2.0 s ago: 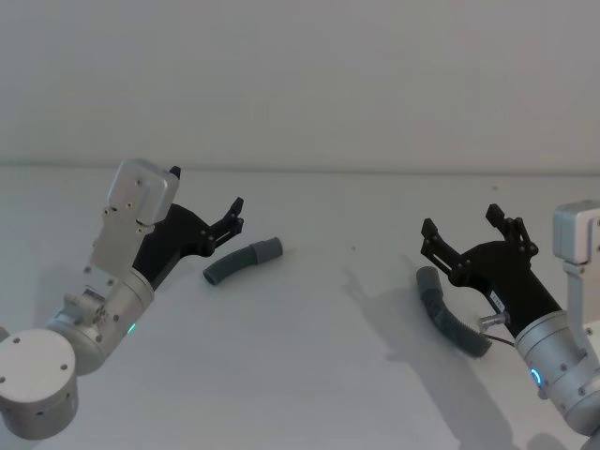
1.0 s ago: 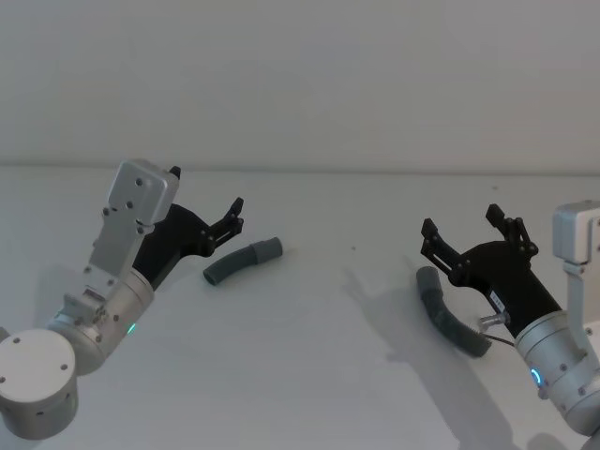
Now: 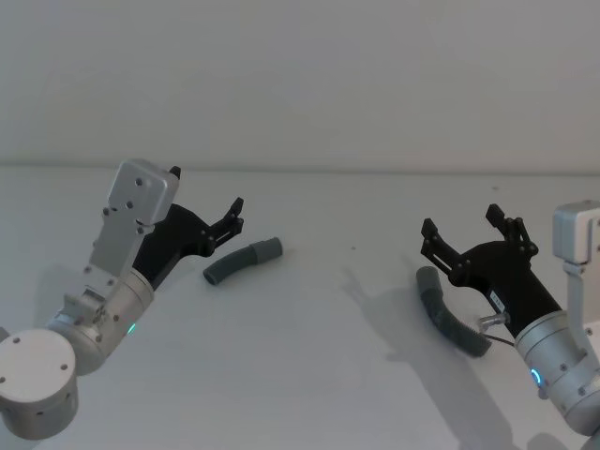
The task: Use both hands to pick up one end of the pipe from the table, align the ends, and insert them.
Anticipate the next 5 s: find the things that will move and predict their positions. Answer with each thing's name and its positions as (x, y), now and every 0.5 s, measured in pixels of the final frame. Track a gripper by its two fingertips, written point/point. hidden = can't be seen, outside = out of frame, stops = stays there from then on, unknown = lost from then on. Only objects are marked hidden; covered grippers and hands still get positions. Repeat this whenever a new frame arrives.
robot's left gripper: (180, 171)/(239, 203) (181, 171)/(240, 203) (222, 167)/(277, 203) (245, 185)/(293, 225) (219, 208)/(262, 250) (216, 218)/(254, 260) (228, 225)/(263, 266) (236, 226)/(270, 265) (248, 222)/(282, 261) (250, 221)/(283, 259) (247, 232)/(280, 270)
robot's right gripper: (428, 220)/(491, 205) (428, 221)/(491, 205) (424, 225)/(484, 202) (423, 233)/(476, 200) (425, 243)/(477, 211) (435, 254)/(488, 228) (436, 265)/(487, 243) (432, 278)/(482, 255) (419, 294)/(468, 266) (413, 307)/(461, 277) (409, 311)/(457, 282)

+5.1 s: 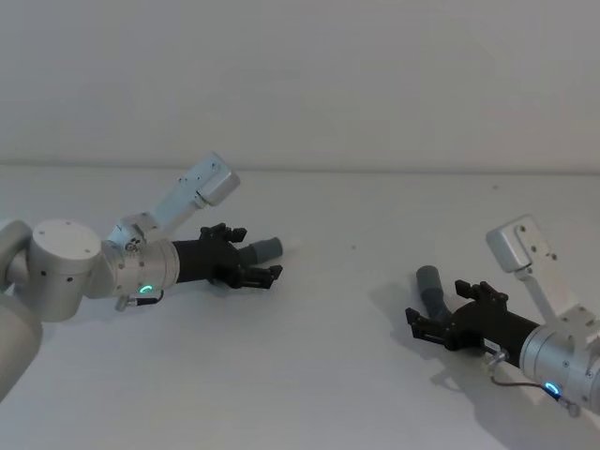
robot's left gripper: (246, 236)/(279, 273) (244, 244)/(277, 280) (242, 244)/(274, 280) (242, 244)/(274, 280) (242, 245)/(273, 280) (244, 246)/(272, 278) (245, 248)/(271, 277) (247, 249)/(269, 275) (248, 251)/(268, 273) (249, 253)/(266, 271) (251, 255)/(264, 269)
robot's right gripper: (409, 311)/(456, 282) (409, 315)/(456, 286) (412, 315)/(453, 290) (424, 309)/(442, 298) (432, 306)/(438, 303) stops

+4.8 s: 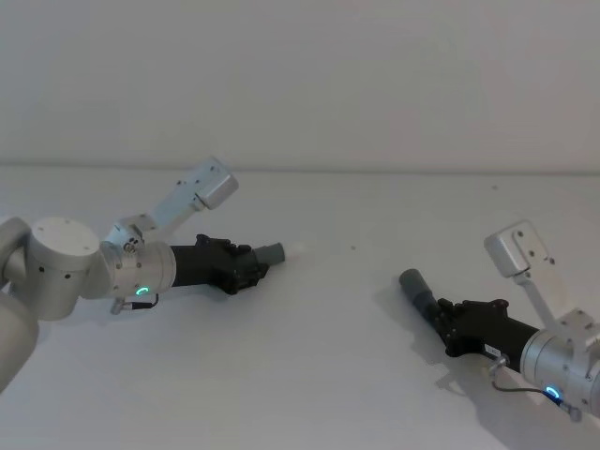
gray corrugated pipe with white connector: (250, 259) (250, 259) (250, 259) (254, 255) (264, 243) (272, 234) (274, 235) stops
gray corrugated pipe with socket: (440, 316) (440, 316) (440, 316) (441, 309) (446, 292) (448, 278) (445, 278) (442, 277) (424, 292) (392, 308) (374, 298)
robot's left gripper: (250, 254)/(265, 270) (251, 255)/(263, 269) (251, 256)/(263, 268) (252, 251)/(263, 265) (266, 230)/(274, 246) (278, 227)/(282, 246) (281, 228)/(281, 249) stops
robot's right gripper: (432, 306)/(438, 303) (433, 306)/(438, 303) (432, 306)/(438, 303) (433, 306)/(438, 302) (438, 286)/(444, 282) (447, 264)/(452, 259) (452, 258)/(457, 251) (444, 269)/(447, 261) (422, 293)/(423, 286) (382, 318)/(381, 311) (366, 300)/(365, 293)

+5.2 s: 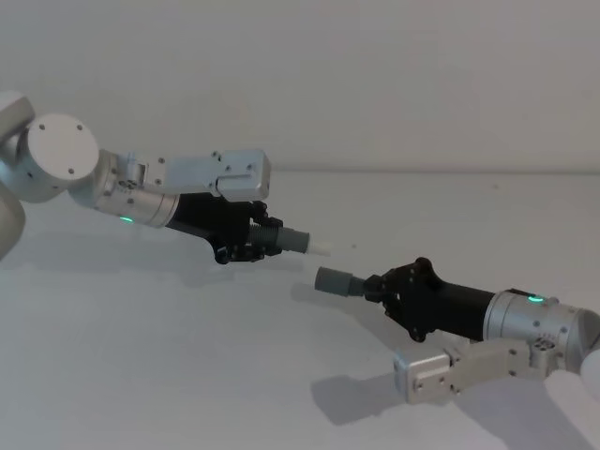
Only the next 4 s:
gray corrugated pipe with socket: (372, 289) (382, 281) (386, 274) (383, 269) (381, 264) (378, 260) (376, 258) stops
robot's right gripper: (367, 292)/(366, 285) (378, 284)/(377, 278) (382, 277)/(381, 270) (380, 270)/(380, 263) (377, 265)/(377, 259) (373, 262)/(372, 255) (370, 260)/(370, 253) stops

